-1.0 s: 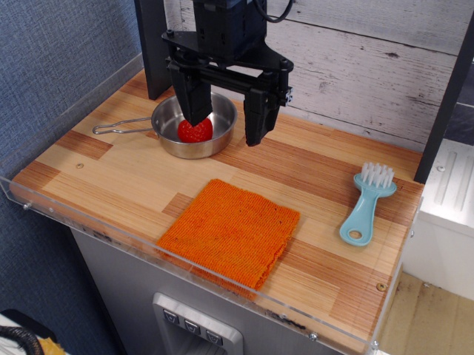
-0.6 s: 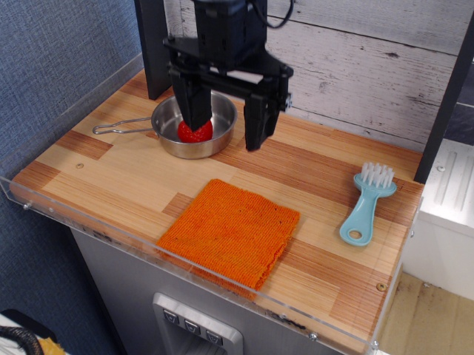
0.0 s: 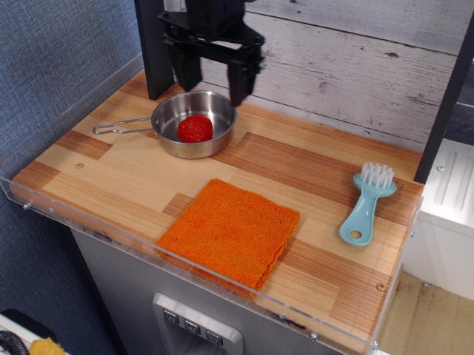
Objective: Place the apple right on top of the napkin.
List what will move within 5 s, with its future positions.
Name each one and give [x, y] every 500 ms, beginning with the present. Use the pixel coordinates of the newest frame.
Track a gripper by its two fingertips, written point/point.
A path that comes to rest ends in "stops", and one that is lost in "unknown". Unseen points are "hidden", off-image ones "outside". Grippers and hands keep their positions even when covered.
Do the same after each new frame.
red toy strawberry: [195, 130] [195, 130] [195, 130] [187, 134] [184, 138] [169, 99] [190, 111] [182, 161] [199, 206] [220, 221] [236, 229]
black robot gripper: [189, 89]/[237, 104] [175, 100]/[219, 114] [171, 118]/[215, 132] [166, 137]/[207, 148] [165, 143]/[203, 152] [150, 107]/[193, 116] [167, 122]/[220, 132] [161, 171]/[211, 182] [177, 214]/[224, 225] [193, 219]/[243, 235] [198, 209]/[252, 230]

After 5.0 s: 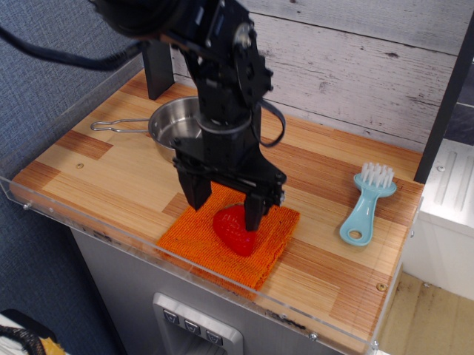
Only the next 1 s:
black robot gripper: [198, 209]/[252, 230] [174, 139]/[235, 157] [169, 133]/[226, 148]

